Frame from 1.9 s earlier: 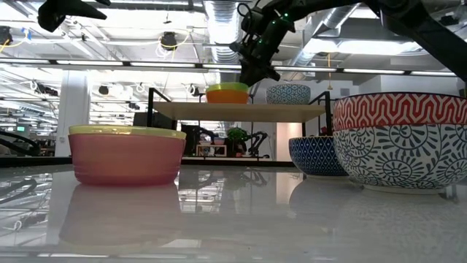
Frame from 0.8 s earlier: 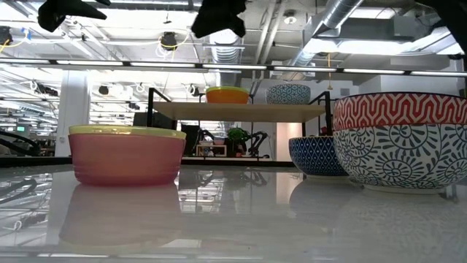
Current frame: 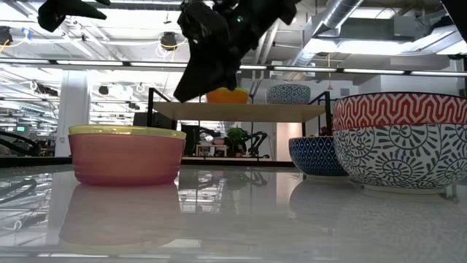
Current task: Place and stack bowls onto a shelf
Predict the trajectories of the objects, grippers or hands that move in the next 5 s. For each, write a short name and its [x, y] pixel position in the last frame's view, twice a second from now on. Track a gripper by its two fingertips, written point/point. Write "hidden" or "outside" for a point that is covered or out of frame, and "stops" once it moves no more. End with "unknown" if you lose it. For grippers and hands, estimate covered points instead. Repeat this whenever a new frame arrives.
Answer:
yellow plastic bowl: [127, 152] [121, 152] [125, 147] [131, 146] [140, 144] [150, 126] [161, 107] [182, 114] [189, 107] [188, 83] [188, 55]
pink plastic bowl: [126, 159] [120, 159] [124, 154] [130, 153] [139, 150] [149, 132] [160, 114] [183, 120] [190, 116] [189, 106] [198, 133]
robot's right gripper: [175, 96]/[179, 100] [163, 124]/[167, 127] [162, 122]/[166, 124] [161, 140]/[165, 142] [166, 144]/[168, 144] [170, 144]/[170, 144] [169, 107]/[169, 107] [188, 111]/[188, 111] [192, 111]/[192, 111] [192, 95]/[193, 96] [190, 76]/[191, 77]

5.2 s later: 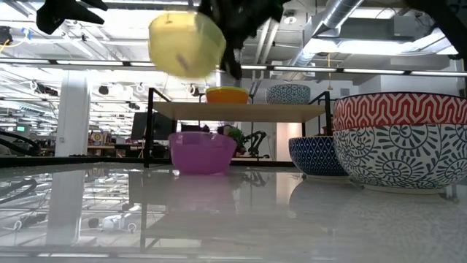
yellow plastic bowl: [187, 45] [220, 46] [225, 72] [228, 79] [230, 80] [228, 91] stops
pink plastic bowl: [202, 153] [202, 159] [202, 159] [201, 159] [201, 159] [201, 159] [201, 159] [201, 159] [201, 159] [201, 159] [205, 124]
robot's right gripper: [191, 64]/[191, 65] [229, 50]/[230, 50] [239, 78]/[239, 79] [240, 84]/[240, 84] [240, 84]/[240, 84] [235, 81]/[238, 83] [233, 75]/[233, 75] [236, 87]/[236, 87] [218, 39]/[219, 42] [192, 105]/[193, 108] [200, 153]/[201, 152]

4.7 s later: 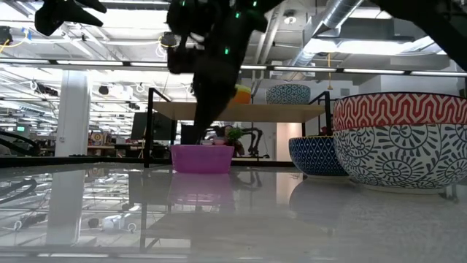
pink plastic bowl: [201, 159] [207, 101] [213, 44] [220, 29] [230, 76] [233, 81] [233, 86] [232, 91] stops
robot's right gripper: [194, 137]/[196, 137] [199, 147]/[199, 147] [201, 48]/[201, 48] [224, 11]/[224, 11] [224, 66]/[224, 66] [230, 73]/[230, 73] [229, 72]/[230, 73] [226, 31]/[229, 33] outside outside outside/[366, 5]

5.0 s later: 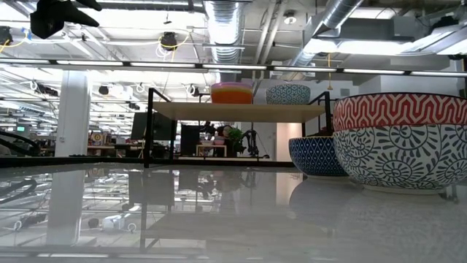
dark blue patterned bowl: [325, 156] [325, 156] [325, 156] [328, 157] [322, 147] [294, 85] [282, 26] [288, 38] [291, 55] [292, 69] [292, 73]
robot's right gripper: outside/[366, 5] [362, 93]/[385, 95] [344, 137]/[370, 139] [355, 164]/[376, 166] [353, 163]/[356, 163] [310, 109]/[311, 110] [293, 35]/[295, 36] [299, 49]/[300, 50] [298, 75]/[299, 76] [303, 82]/[304, 82] [301, 90]/[302, 91]

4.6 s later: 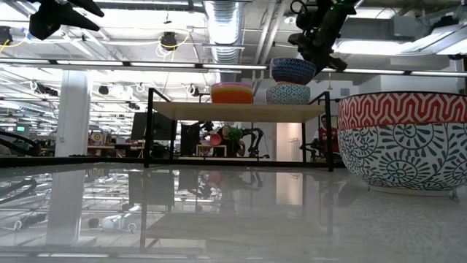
dark blue patterned bowl: [293, 72] [292, 74] [292, 75] [291, 77] [290, 79] [289, 81] [289, 85] stops
robot's left gripper: [101, 29]/[105, 17] [101, 29]/[106, 17] [101, 29]/[106, 18] [101, 31]/[105, 20] [101, 31]/[105, 20] [101, 31]/[105, 20] [100, 32]/[104, 21] [99, 33]/[104, 22] [98, 35]/[103, 24] [97, 35]/[102, 24] [94, 37]/[98, 25]
robot's right gripper: [303, 82]/[304, 82] [301, 90]/[302, 91] [302, 91]/[303, 92] [301, 91]/[302, 91] [301, 91]/[302, 91] [299, 90]/[302, 91] [295, 88]/[299, 90] [292, 85]/[300, 91] [289, 68]/[296, 74] [304, 47]/[311, 54] outside/[327, 2]

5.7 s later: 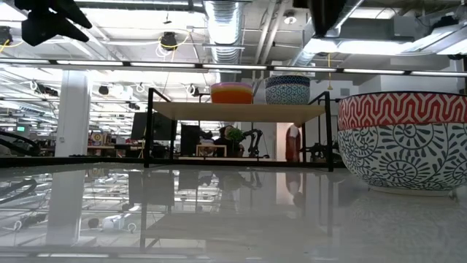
red patterned bowl: [411, 129] [411, 129] [412, 127] [414, 121] [414, 93] [414, 65] [357, 31] [294, 23] [289, 52] [289, 68] [289, 77]
robot's right gripper: [334, 28]/[325, 38] [374, 64]/[361, 73] [380, 128]/[367, 132] [368, 128]/[367, 129] [371, 126]/[370, 126] [375, 108]/[374, 109] [349, 55]/[349, 56] [302, 30]/[303, 31] [301, 57]/[302, 57] [302, 76]/[303, 77] [303, 78]/[306, 80]

